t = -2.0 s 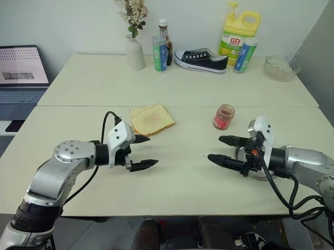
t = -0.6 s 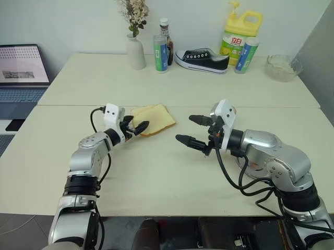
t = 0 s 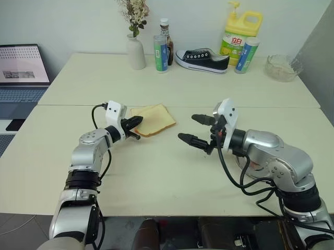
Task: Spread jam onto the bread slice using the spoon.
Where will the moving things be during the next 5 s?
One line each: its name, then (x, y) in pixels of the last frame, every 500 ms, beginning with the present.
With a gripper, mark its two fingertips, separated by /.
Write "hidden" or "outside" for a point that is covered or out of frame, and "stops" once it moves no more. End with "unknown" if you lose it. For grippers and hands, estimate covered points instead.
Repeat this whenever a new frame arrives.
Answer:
bread slice: (153, 120) (153, 120) (153, 120) (154, 120) (167, 134) (191, 160) (193, 157) (192, 154) stops
left gripper: (141, 117)/(143, 118) (134, 111)/(142, 112) (132, 115)/(145, 117) (139, 118)/(147, 121) (157, 129)/(159, 131) (181, 148)/(183, 150) (183, 145)/(186, 147) (174, 135)/(181, 145) (166, 126)/(175, 144) (187, 127)/(192, 151) (207, 129)/(209, 157)
right gripper: (192, 117)/(178, 135) (194, 115)/(181, 133) (195, 116)/(181, 134) (196, 117)/(182, 135) (206, 124)/(194, 144) (223, 136)/(213, 160) (222, 142)/(211, 164) (231, 144)/(218, 163) (254, 146)/(241, 159) (263, 143)/(257, 152) (272, 139)/(273, 145)

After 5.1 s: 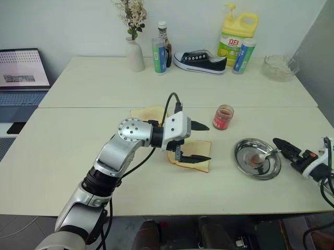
metal spoon: (268, 155) (267, 148) (266, 140) (256, 117) (243, 112) (230, 108) (230, 108) (234, 105) (236, 102) (238, 102) (235, 104)
left gripper: (210, 129)/(211, 158) (207, 126)/(210, 155) (205, 124)/(208, 153) (199, 115)/(205, 143) (197, 111)/(205, 136) (194, 106)/(204, 130) stops
right gripper: (273, 139)/(276, 144) (271, 132)/(273, 135) (270, 125)/(272, 128) (259, 100)/(260, 103) (243, 97)/(244, 99) (228, 93)/(229, 95) (230, 95)/(231, 97) (237, 92)/(239, 94) (244, 88)/(245, 90) (248, 88)/(249, 90) (243, 90)/(244, 92)

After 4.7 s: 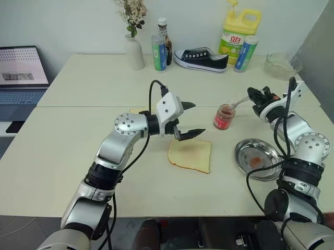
metal spoon: (238, 103) (234, 105) (231, 110) (230, 111) (232, 109) (235, 105) (237, 104) (237, 106) (240, 101) (241, 89) (207, 110)
left gripper: (196, 105)/(206, 129) (196, 105)/(205, 130) (196, 105)/(206, 130) (196, 105)/(206, 129) (195, 104)/(205, 128) (194, 103)/(205, 128) (194, 103)/(205, 128) (194, 103)/(205, 128) (190, 104)/(199, 129) (181, 109)/(189, 134) (170, 134)/(175, 161)
right gripper: (248, 89)/(249, 91) (239, 91)/(240, 93) (232, 96)/(233, 98) (233, 98)/(234, 100) (236, 96)/(237, 98) (241, 92)/(242, 94) (244, 90)/(245, 92) (245, 94)/(246, 97) (251, 91)/(252, 93) (256, 77)/(256, 79) (212, 91)/(212, 93)

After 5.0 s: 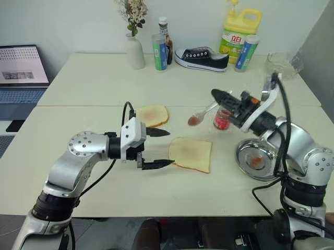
metal spoon: (207, 110) (196, 142) (193, 138) (187, 134) (189, 135) (203, 135) (202, 132) (192, 139) (203, 142) (197, 134) (188, 134)
left gripper: (170, 134)/(175, 161) (167, 141)/(172, 167) (167, 140)/(173, 166) (165, 139)/(172, 164) (164, 137)/(171, 162) (164, 134)/(171, 159) (165, 132)/(173, 156) (166, 132)/(173, 156) (167, 133)/(174, 157) stops
right gripper: (212, 91)/(212, 93) (190, 127)/(191, 129) (187, 125)/(187, 127) (180, 120)/(181, 122) (186, 120)/(187, 122) (202, 121)/(203, 123) (203, 118)/(203, 120) (193, 125)/(193, 127) (203, 129)/(204, 131) (198, 120)/(199, 122) (188, 119)/(189, 121)

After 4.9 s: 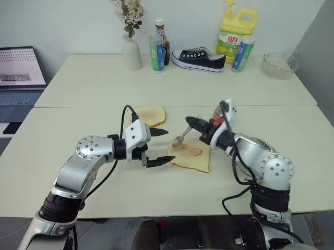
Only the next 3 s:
metal spoon: (185, 133) (197, 139) (209, 143) (216, 135) (221, 119) (267, 138) (276, 150)
left gripper: (169, 132)/(176, 157) (168, 134)/(175, 158) (168, 135)/(174, 159) (172, 133)/(177, 158) (184, 124)/(188, 152) (211, 132)/(213, 161) (216, 138)/(216, 166)
right gripper: (186, 118)/(186, 120) (198, 125)/(199, 127) (210, 130)/(210, 132) (218, 120)/(218, 122) (225, 103)/(225, 105) (275, 125)/(275, 128) (285, 138)/(285, 141)

